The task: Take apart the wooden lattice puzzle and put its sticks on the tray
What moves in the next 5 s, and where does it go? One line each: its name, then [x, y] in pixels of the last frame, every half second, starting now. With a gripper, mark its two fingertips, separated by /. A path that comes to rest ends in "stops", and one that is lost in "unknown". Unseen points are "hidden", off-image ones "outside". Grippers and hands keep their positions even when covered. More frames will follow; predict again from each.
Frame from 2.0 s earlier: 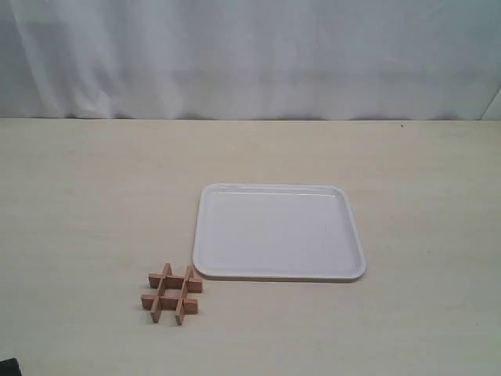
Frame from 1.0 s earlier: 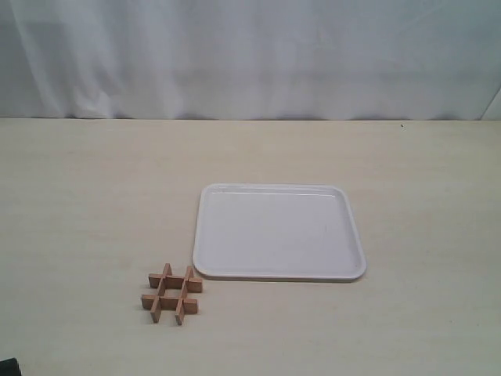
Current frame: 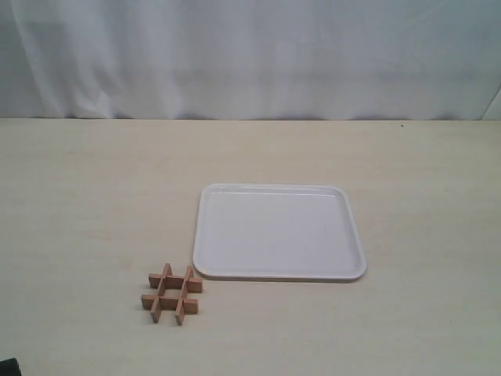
robot's right gripper: outside outside outside [453, 99]/[456, 99] [320, 142]/[323, 141] [231, 205]/[233, 203] [213, 245]/[214, 242] [201, 294]/[202, 291] [203, 288]/[205, 271] [200, 287]/[203, 269] [202, 296]/[206, 279]

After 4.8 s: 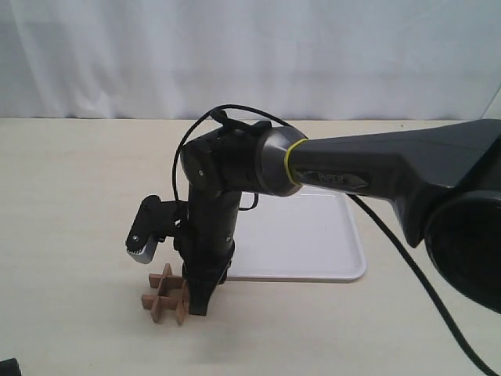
robot's right gripper: [202, 294]/[205, 276] [201, 290]/[202, 283] [200, 288]/[201, 284] [201, 290]/[202, 284] [202, 291]/[203, 285] [199, 279]/[201, 273] [178, 252]/[199, 241] [177, 262]/[200, 257] [184, 268]/[202, 268] [190, 268]/[196, 268] [193, 271]/[199, 271]

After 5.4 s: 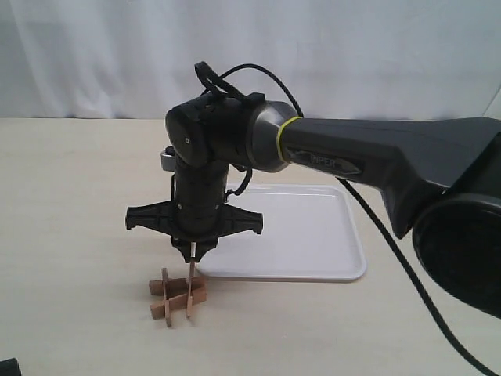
notched wooden stick: [191, 289] [195, 291] [204, 263] [247, 217] [314, 198] [344, 238] [337, 240] stops
robot's right gripper: [191, 259]/[197, 259] [191, 269]/[197, 269] [196, 249]/[203, 248] [239, 186]/[243, 185] [318, 164]/[322, 163] [338, 222]/[342, 221] [323, 215]/[326, 214] [313, 214]/[332, 211] [275, 197]/[295, 191] [201, 235]/[223, 225] [157, 268]/[180, 257]

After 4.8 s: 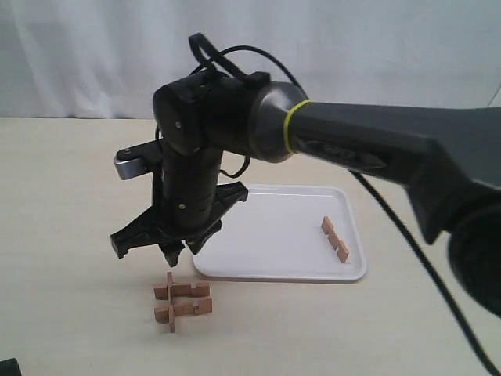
notched wooden stick: [171, 302] [171, 302] [171, 302] [176, 303] [181, 298] [181, 286] [220, 255] [272, 237] [302, 227] stops
notched wooden stick: [183, 310] [183, 310] [183, 310] [188, 309] [195, 308] stops
robot's right gripper: [170, 261]/[194, 250] [157, 277]/[180, 267] [160, 285]/[182, 276] [167, 283]/[176, 279] [167, 285]/[172, 283] [165, 264]/[170, 262] [204, 224]/[208, 222] [276, 189]/[280, 188] [287, 212]/[291, 211] [281, 213]/[295, 208] [278, 209]/[305, 201]

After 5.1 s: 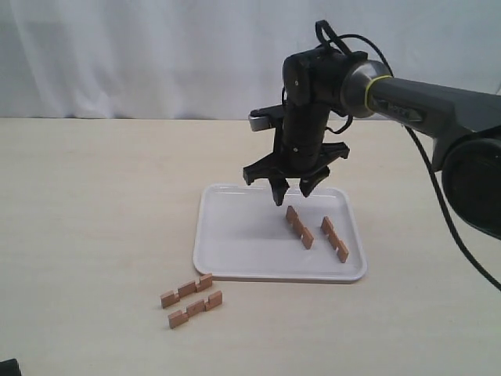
notched wooden stick: [195, 309] [195, 309] [195, 309] [195, 309] [195, 309] [195, 309] [196, 312] [197, 314] [198, 312] [202, 300] [236, 257]
robot's right gripper: [277, 203]/[304, 195] [236, 194]/[261, 187] [209, 276]/[219, 252] [214, 339]/[205, 307] [196, 329]/[189, 298] [194, 327]/[190, 307] [191, 317]/[190, 313] [202, 298]/[202, 294] [204, 331]/[202, 311] [208, 319]/[208, 314] [243, 254]/[244, 250]

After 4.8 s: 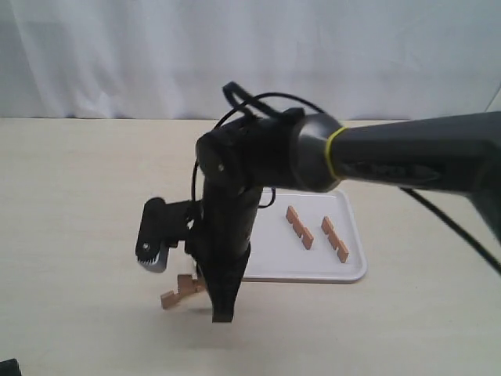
notched wooden stick: [207, 284] [280, 218] [272, 222] [263, 226] [264, 233] stops
robot's right gripper: [213, 293]/[213, 288] [280, 229]/[283, 226] [270, 229]/[273, 226] [267, 233]/[270, 231] [263, 242]/[274, 232] [258, 240]/[275, 225] [253, 216]/[271, 202] [228, 216]/[247, 205] [167, 227]/[174, 204] [207, 302]/[203, 275] [190, 304]/[186, 277]

